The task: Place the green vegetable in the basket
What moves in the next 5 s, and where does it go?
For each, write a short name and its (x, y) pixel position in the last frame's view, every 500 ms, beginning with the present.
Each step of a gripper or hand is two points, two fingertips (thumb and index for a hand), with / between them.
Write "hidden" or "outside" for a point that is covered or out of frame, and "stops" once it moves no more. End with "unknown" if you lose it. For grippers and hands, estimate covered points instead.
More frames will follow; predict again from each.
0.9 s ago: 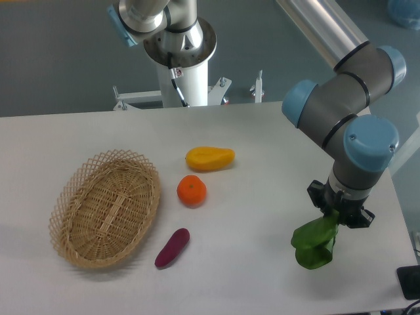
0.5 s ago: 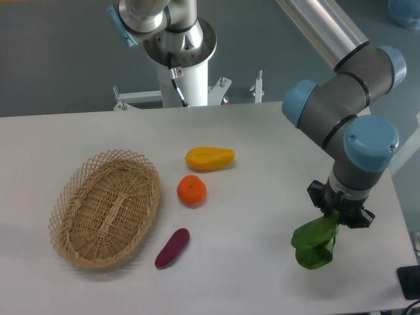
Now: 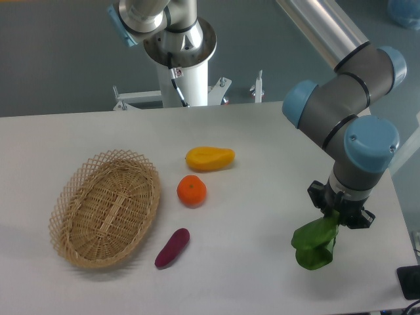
green bok choy: (320, 236) (313, 238) (289, 241) (257, 235) (226, 225) (186, 215) (135, 206) (101, 206) (95, 216) (95, 220) (96, 220)
gripper: (335, 223)/(329, 219) (329, 224)/(324, 221) (306, 229)/(300, 225) (272, 224)/(267, 220) (241, 215)/(236, 211) (209, 206)/(205, 202) (147, 201)/(144, 196) (113, 201)/(110, 195) (110, 212)/(98, 189) (115, 217)/(99, 186) (152, 221)/(130, 192)

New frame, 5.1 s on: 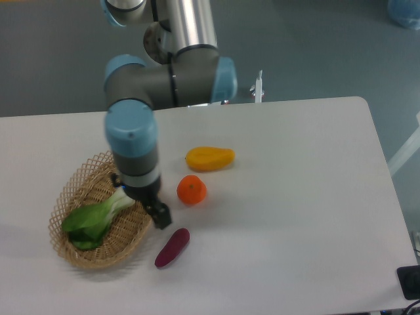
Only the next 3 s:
green bok choy: (96, 220) (96, 220) (82, 231) (57, 239) stops
oval wicker basket: (105, 209) (105, 209) (92, 221) (66, 229) stops
human hand: outside (110, 281)/(98, 257) (84, 286)/(76, 272) (52, 290)/(49, 282) outside outside outside
gripper: (158, 223)/(135, 194) (228, 233)/(200, 205) (282, 230)/(252, 202) (314, 230)/(283, 202) (325, 228)/(294, 200) (329, 228)/(298, 200) (329, 229)/(298, 201)

